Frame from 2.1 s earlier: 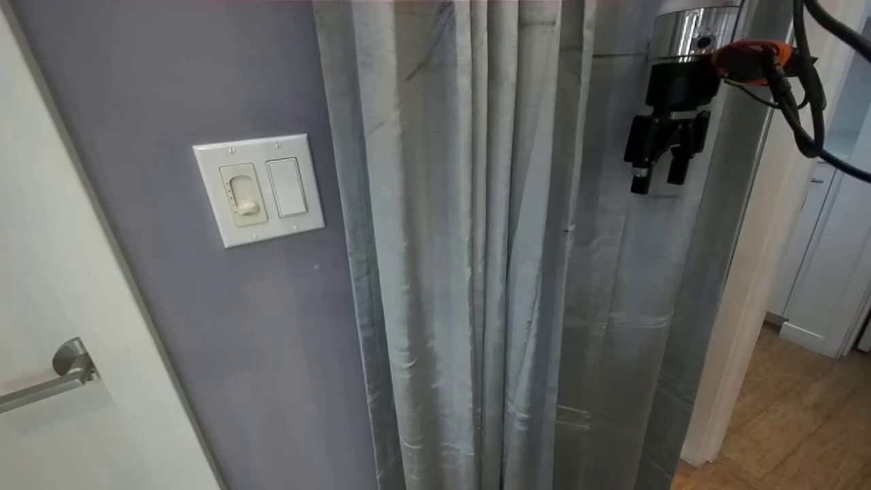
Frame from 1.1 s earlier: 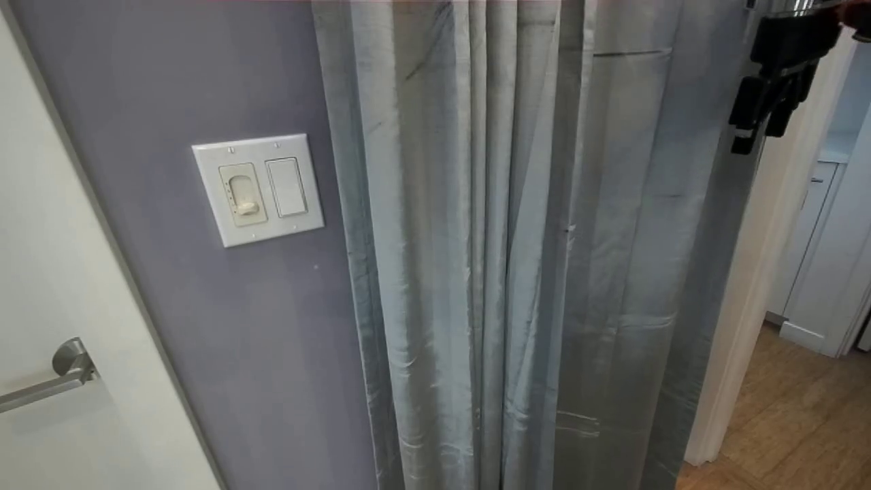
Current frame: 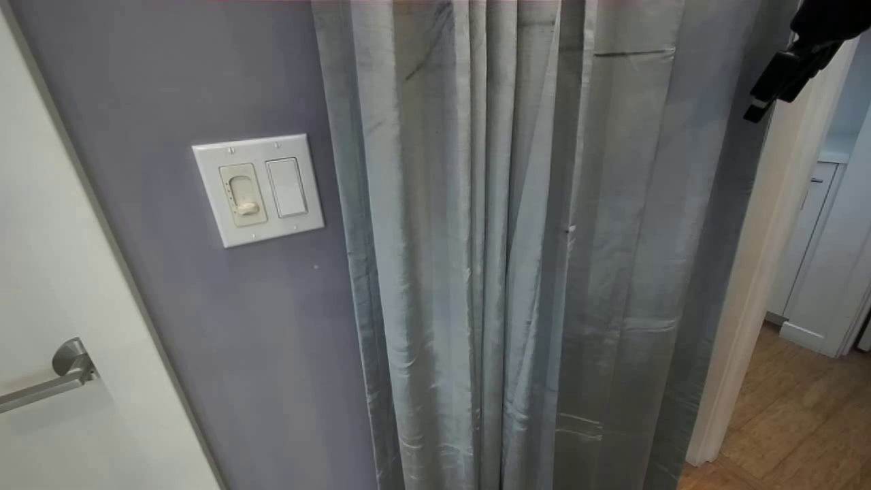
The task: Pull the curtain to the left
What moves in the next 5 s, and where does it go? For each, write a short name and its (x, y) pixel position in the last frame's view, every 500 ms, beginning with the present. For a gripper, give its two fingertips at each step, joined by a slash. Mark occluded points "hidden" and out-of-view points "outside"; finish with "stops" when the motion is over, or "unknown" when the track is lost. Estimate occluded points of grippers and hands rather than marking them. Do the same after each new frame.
grey velvet curtain: (538, 231) (537, 231) (536, 231) (536, 231) (534, 231) (528, 231) (521, 231) (510, 231) (508, 232) (503, 233) (496, 235)
gripper: (785, 100)/(753, 119) (788, 85)/(752, 104) (790, 65)/(749, 81) (777, 49)/(742, 59) (756, 44)/(744, 47) (725, 42)/(724, 42) (705, 36)/(705, 36) (674, 25)/(673, 25) (661, 21)/(660, 22) (644, 21)/(644, 21) outside

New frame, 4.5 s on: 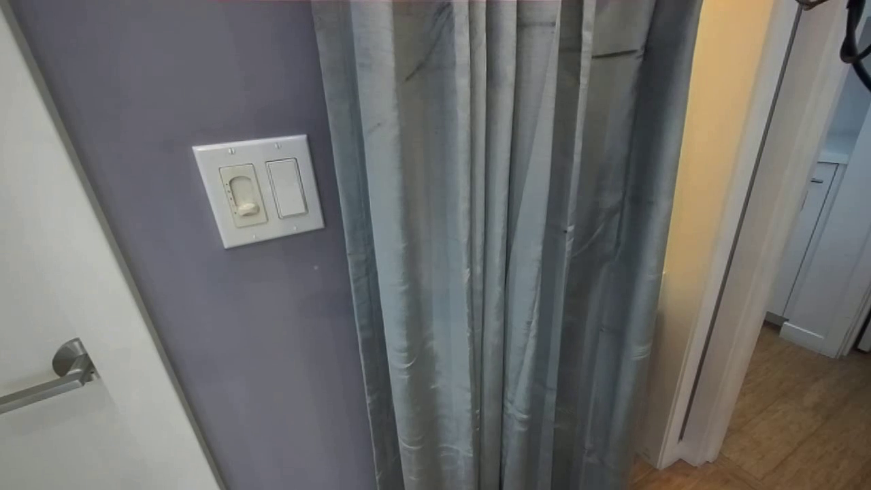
grey velvet curtain: (504, 233) (496, 235) (498, 234) (488, 235) (479, 235) (475, 235) (486, 235) (479, 236) (467, 237) stops
gripper: (649, 22)/(649, 22) outside outside outside outside outside outside outside outside outside outside

